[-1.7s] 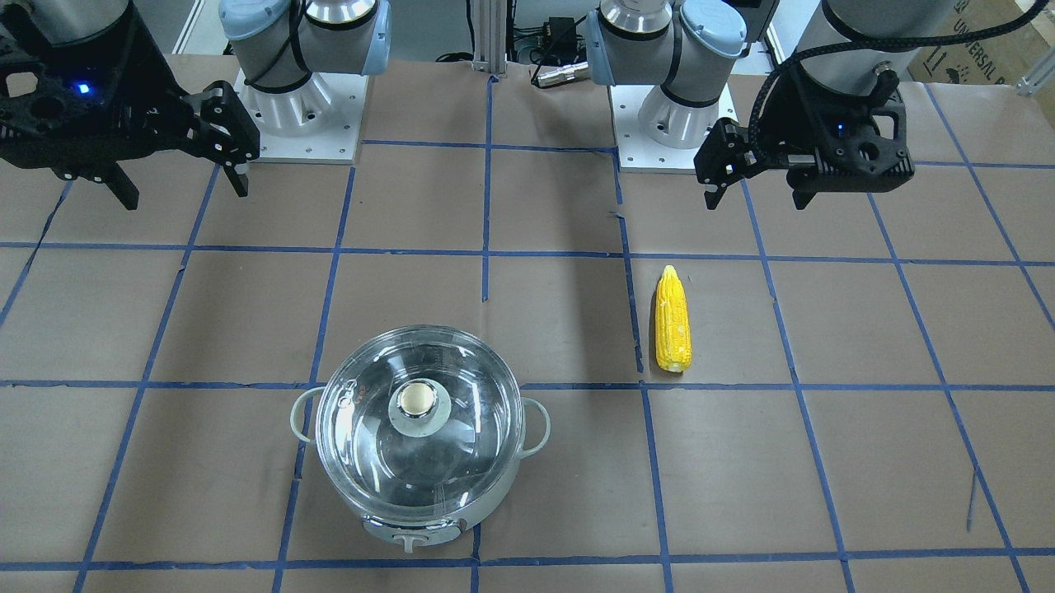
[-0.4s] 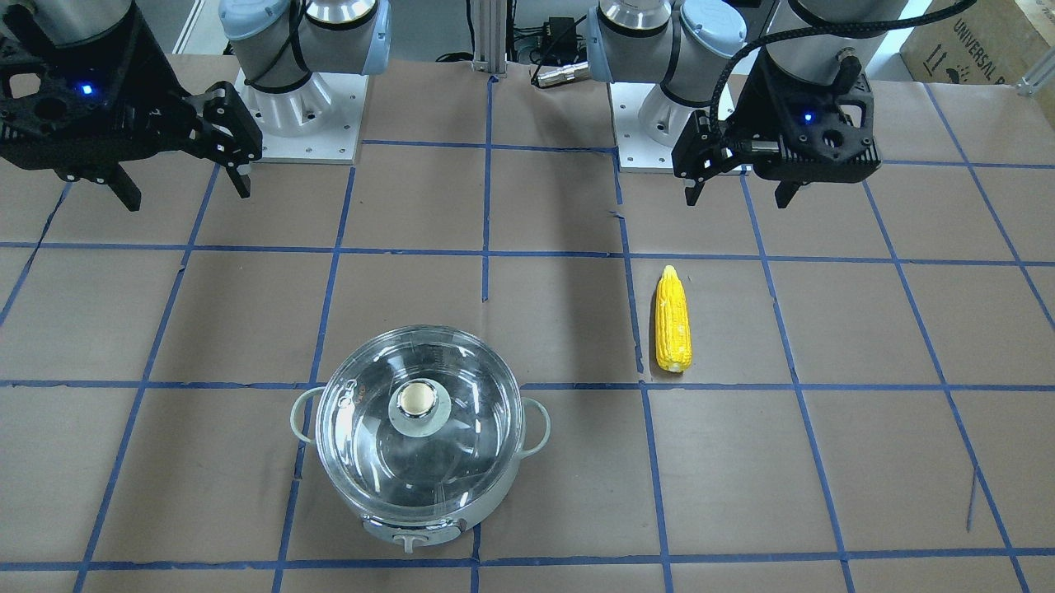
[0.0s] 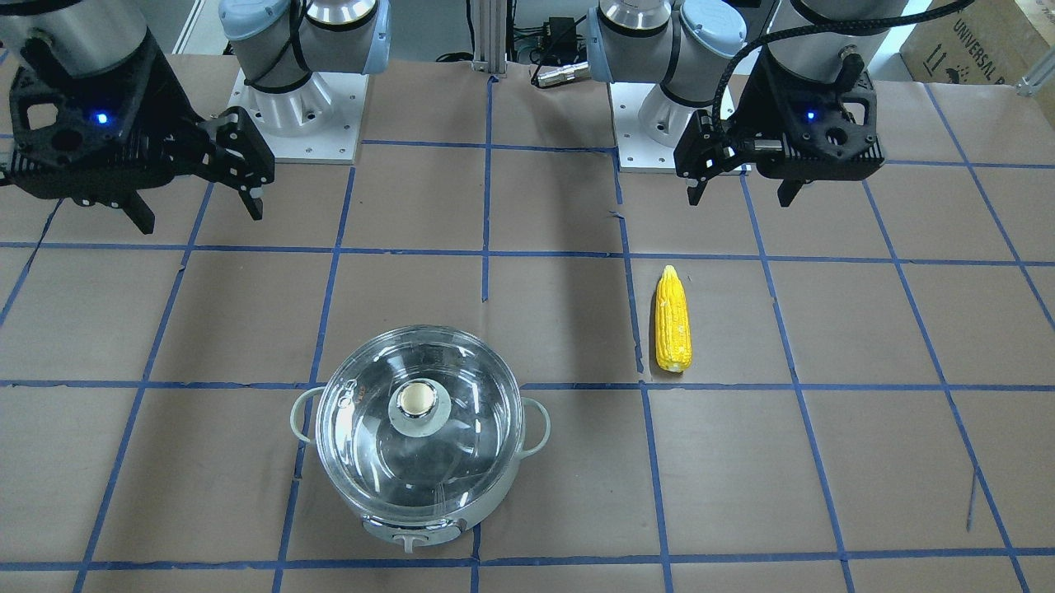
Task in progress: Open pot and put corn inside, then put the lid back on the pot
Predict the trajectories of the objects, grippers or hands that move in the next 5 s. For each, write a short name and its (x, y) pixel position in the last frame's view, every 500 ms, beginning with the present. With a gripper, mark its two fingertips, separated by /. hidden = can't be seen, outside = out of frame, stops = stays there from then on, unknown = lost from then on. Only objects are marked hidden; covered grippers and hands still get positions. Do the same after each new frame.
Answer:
glass pot lid: (419, 417) (419, 417) (419, 417) (419, 417) (419, 417) (419, 417) (419, 417) (419, 417) (419, 417) (393, 391) (362, 360)
robot's left gripper: (778, 201)/(695, 200) (780, 203)/(697, 202) (779, 203)/(697, 202) (779, 203)/(697, 203) (779, 207)/(697, 207) (777, 210)/(696, 210) (779, 210)/(697, 209) (781, 210)/(699, 209) (782, 209)/(700, 209) (787, 205)/(704, 205) (760, 233)/(683, 231)
robot's right gripper: (255, 224)/(154, 234) (338, 307)/(241, 315) (410, 365)/(322, 371) (430, 397)/(347, 405) (448, 414)/(370, 424) (446, 414)/(374, 425) (443, 410)/(375, 421) (435, 411)/(387, 419) (431, 413)/(389, 420) (417, 398)/(372, 404) (350, 318)/(296, 323)

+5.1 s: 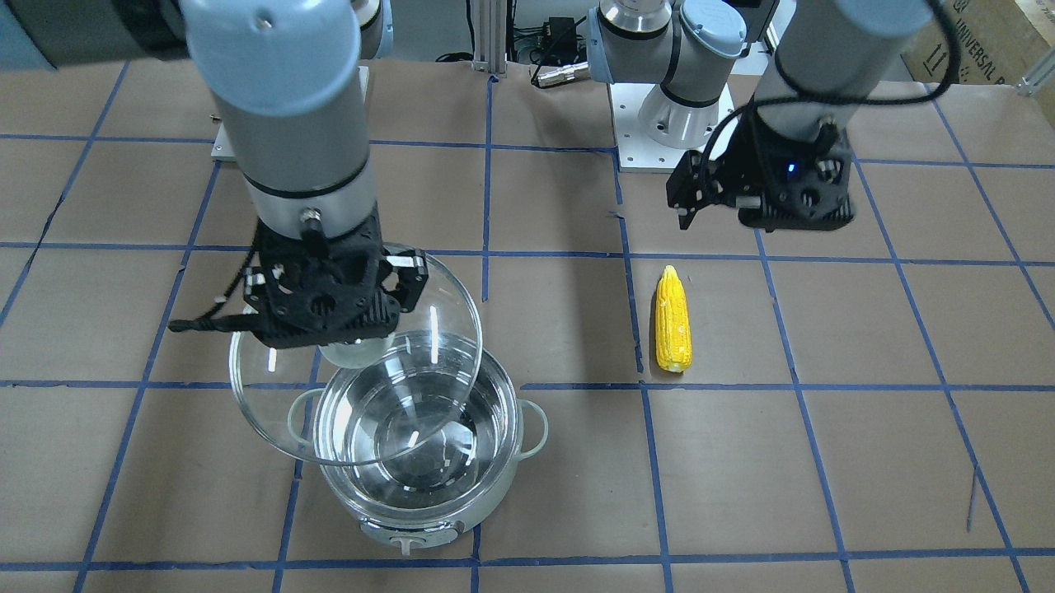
glass pot lid: (356, 354) (272, 294) (188, 234) (132, 220) (91, 228) (94, 273) (117, 331) (116, 343) (116, 354) (110, 376) (104, 400)
yellow corn cob: (671, 320) (671, 320) (671, 320) (676, 323) (683, 329) (624, 350) (534, 379) (483, 408) (433, 437) (418, 441) (409, 440)
robot's left gripper: (751, 251)/(677, 248) (731, 305)/(668, 298) (708, 322)/(653, 315) (703, 337)/(655, 329) (697, 340)/(672, 336) (663, 357)/(642, 356) (551, 392)/(530, 391) (470, 414)/(447, 412) (454, 441)/(431, 439) (477, 455)/(424, 450) (534, 426)/(456, 423)
robot's right gripper: (322, 299)/(265, 304) (201, 226)/(137, 228) (172, 190)/(108, 191) (130, 197)/(67, 196) (73, 206)/(12, 203) (96, 253)/(36, 252) (117, 329)/(62, 329) (116, 347)/(61, 347) (114, 351)/(59, 351) (111, 356)/(55, 355) (99, 385)/(38, 386)

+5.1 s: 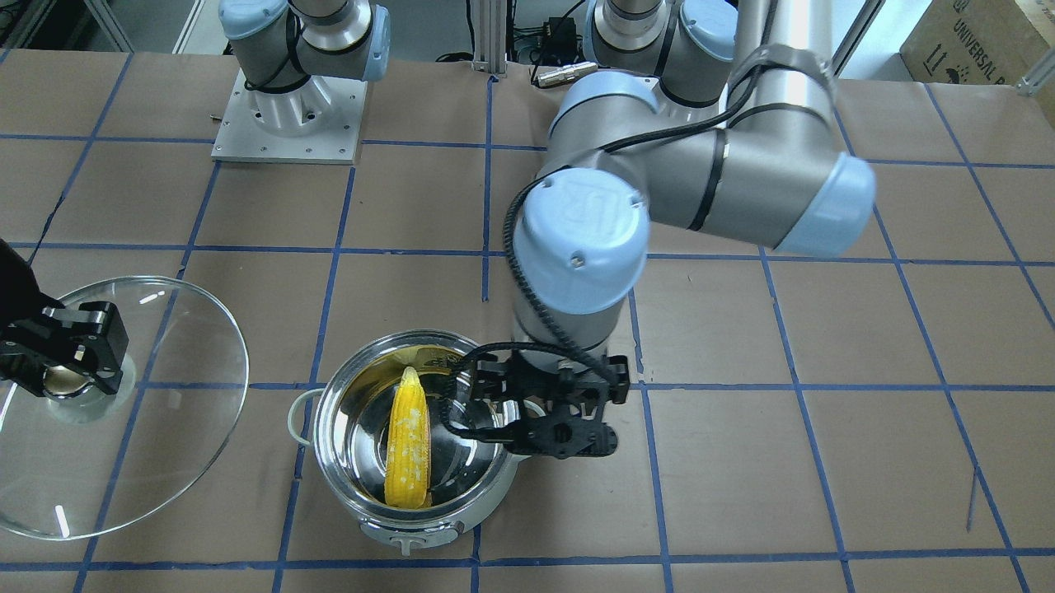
glass pot lid: (102, 405) (194, 401) (285, 396) (371, 393) (388, 402) (405, 411) (418, 419) (413, 420) stops
robot's left gripper: (565, 414)/(485, 413) (747, 326)/(660, 330) (787, 203)/(707, 210) (776, 196)/(699, 202) (795, 191)/(714, 193) stops
robot's right gripper: (106, 388)/(45, 390) (220, 383)/(162, 389) (332, 370)/(282, 377) (386, 383)/(340, 388) (415, 399)/(372, 404) (433, 411)/(392, 417) (432, 415)/(390, 421) (423, 418)/(381, 425) stops

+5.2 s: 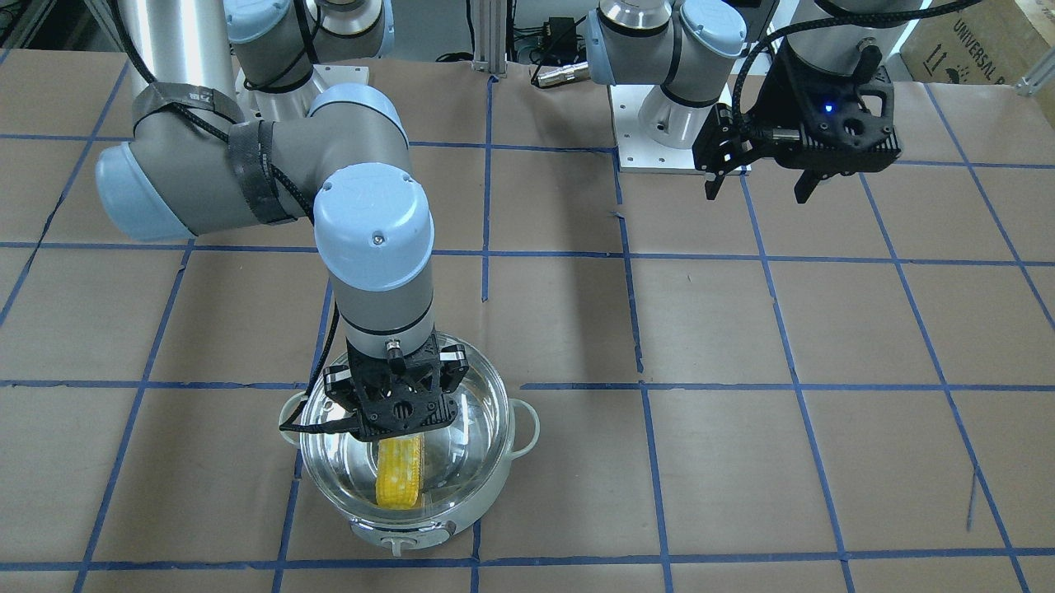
robot's right gripper: (418, 414)/(376, 421) (416, 412)/(375, 420) (427, 410)/(365, 421) (426, 429)/(355, 441) (357, 428)/(260, 439) (238, 308)/(129, 318) (236, 218)/(133, 226) (230, 173)/(128, 178) (228, 163)/(125, 167) (231, 166)/(129, 170) (237, 179)/(136, 184)

